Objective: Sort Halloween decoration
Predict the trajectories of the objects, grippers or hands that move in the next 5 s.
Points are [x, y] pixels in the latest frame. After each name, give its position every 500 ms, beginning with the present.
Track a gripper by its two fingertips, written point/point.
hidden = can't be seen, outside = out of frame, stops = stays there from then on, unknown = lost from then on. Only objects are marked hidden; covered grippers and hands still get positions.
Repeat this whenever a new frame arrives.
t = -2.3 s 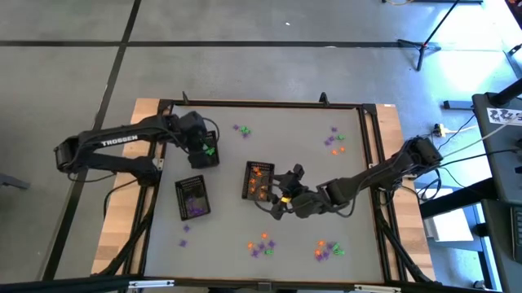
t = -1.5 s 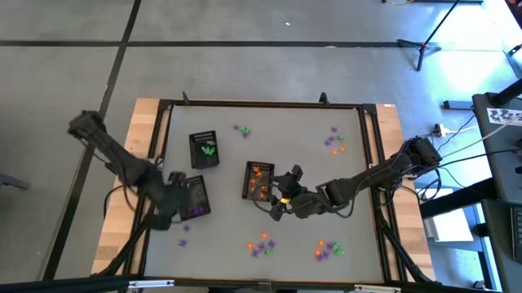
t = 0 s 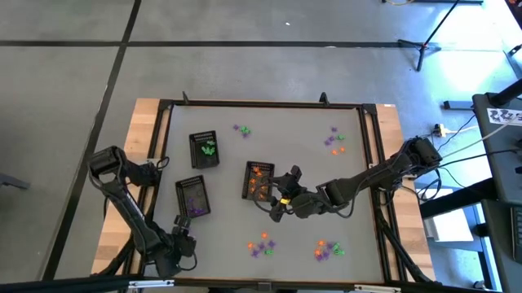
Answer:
purple spider decoration: hidden hidden hidden [187, 229] [187, 229] hidden hidden hidden hidden hidden [200, 208]
robot's left gripper: [185, 240]/[182, 247] [183, 248]/[183, 248] [193, 222]/[193, 222] [196, 202]/[195, 205] [192, 221]/[189, 228] [183, 234]/[181, 240] [186, 226]/[185, 232] [185, 227]/[184, 233] [187, 236]/[187, 236] [191, 203]/[191, 203] [197, 193]/[197, 201]

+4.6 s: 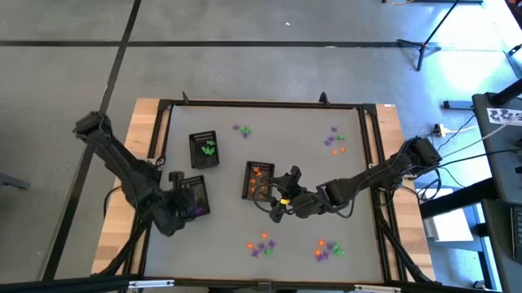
robot's left gripper: [193, 199]/[193, 199] [201, 193]/[201, 201] [213, 213]/[211, 219] [216, 214]/[214, 218] [217, 210]/[216, 214] [223, 191]/[223, 195] [224, 176]/[225, 180] [221, 163]/[222, 168] [212, 162]/[212, 166] stops
robot's right gripper: [260, 192]/[266, 180] [260, 192]/[267, 180] [273, 188]/[281, 177] [317, 164]/[329, 158] [321, 166]/[332, 161] [332, 155]/[343, 153] [330, 149]/[341, 148] [327, 152]/[338, 149] [327, 154]/[338, 151] [326, 158]/[334, 156] [328, 158]/[332, 157]

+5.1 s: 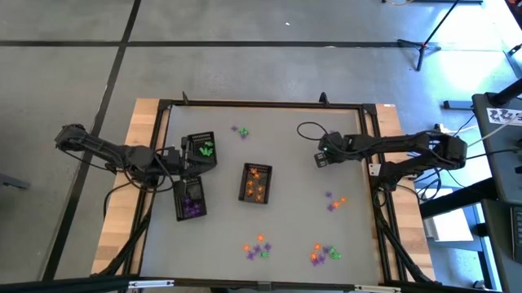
robot's right gripper: [328, 157]/[331, 156] [319, 149]/[319, 148] [320, 152]/[321, 151] [317, 158]/[321, 156] [318, 157]/[322, 155] [318, 155]/[318, 155] [293, 154]/[293, 154] [267, 173]/[268, 172] [265, 177]/[268, 169] [322, 158]/[330, 153] [334, 159]/[342, 156]

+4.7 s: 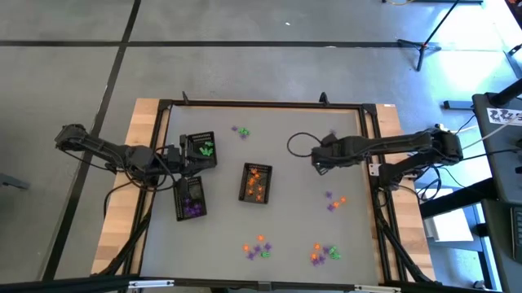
robot's right gripper: [329, 158]/[337, 153] [335, 157]/[344, 155] [336, 155]/[343, 154] [333, 152]/[333, 151] [318, 148]/[318, 148] [335, 152]/[341, 151] [336, 154]/[340, 153] [328, 147]/[328, 147] [278, 155]/[278, 154] [262, 167]/[263, 166] [267, 166]/[271, 156]

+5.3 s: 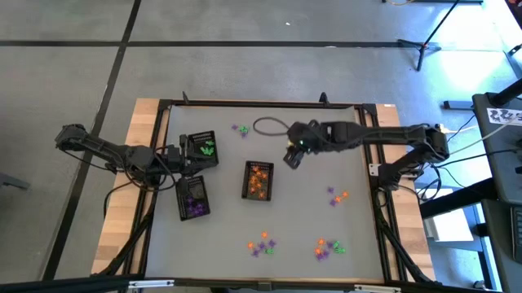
robot's right gripper: [287, 149]/[294, 141] [295, 129]/[302, 123] [305, 155]/[312, 150] [322, 140]/[328, 137] [327, 143]/[333, 142] [328, 144]/[330, 144] [324, 145]/[324, 145] [313, 144]/[313, 144] [318, 142]/[325, 139] [318, 142]/[320, 141] [313, 140]/[314, 140]

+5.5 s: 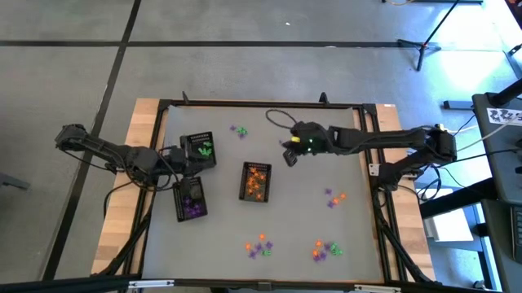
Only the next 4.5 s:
purple spider decoration: [281, 142] [255, 159] [231, 175] [227, 177] [224, 178] [222, 180] [222, 183] [222, 184] [219, 183] [214, 181]
robot's left gripper: [213, 160]/[213, 164] [215, 170]/[215, 174] [223, 177]/[223, 184] [224, 176]/[223, 186] [224, 175]/[223, 186] [224, 175]/[223, 185] [224, 183]/[221, 192] [223, 184]/[223, 186] [222, 183]/[222, 183] [201, 179]/[201, 179]
robot's right gripper: [283, 146]/[283, 146] [257, 162]/[257, 162] [233, 180]/[233, 180] [230, 179]/[230, 179] [227, 181]/[227, 181] [226, 183]/[226, 183] [225, 182]/[225, 182] [225, 182]/[225, 182] [229, 188]/[228, 183] [237, 182]/[237, 175]

